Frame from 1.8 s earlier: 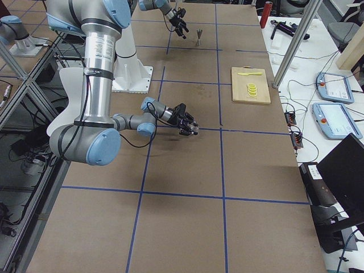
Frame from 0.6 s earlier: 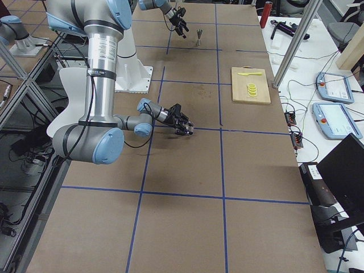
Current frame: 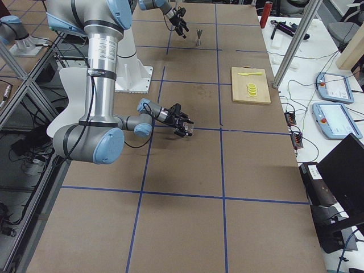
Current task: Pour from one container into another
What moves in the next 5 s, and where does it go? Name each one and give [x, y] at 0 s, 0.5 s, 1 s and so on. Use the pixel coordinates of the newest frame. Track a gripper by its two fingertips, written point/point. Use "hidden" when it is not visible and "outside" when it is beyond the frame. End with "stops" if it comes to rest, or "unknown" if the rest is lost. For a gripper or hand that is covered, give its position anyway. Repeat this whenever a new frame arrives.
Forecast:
robot's left gripper: [188, 35]/[186, 41] [188, 35]/[186, 41] [188, 35]/[186, 41] [188, 35]/[185, 41] [187, 36]/[183, 41] [184, 37]/[180, 42] [181, 38]/[177, 43] [181, 34]/[176, 38] [177, 29]/[173, 32] [178, 25]/[172, 26] [192, 21]/[187, 23]
robot's right gripper: [193, 125]/[192, 135] [193, 124]/[191, 135] [193, 124]/[191, 136] [193, 124]/[191, 136] [189, 128]/[187, 140] [180, 125]/[178, 137] [170, 115]/[168, 128] [160, 97]/[157, 109] [163, 90]/[161, 102] [172, 88]/[172, 100] [185, 95]/[187, 107]

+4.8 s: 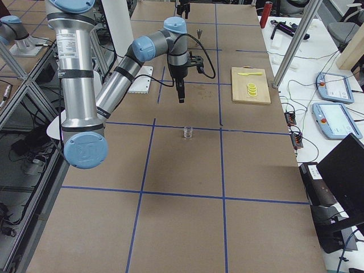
robot's left gripper: [186, 22]/[180, 24] [206, 17]/[200, 20] [222, 5]/[218, 11] [223, 1]/[219, 7] [218, 4]/[214, 9] [216, 4]/[213, 8] [215, 3]/[211, 8] outside/[213, 3] stops
robot's right gripper: [180, 91]/[182, 103] [194, 105]/[198, 118] [200, 119]/[204, 133] [200, 133]/[203, 150] [208, 142]/[212, 160] [205, 162]/[207, 182] [203, 168]/[203, 189] stops

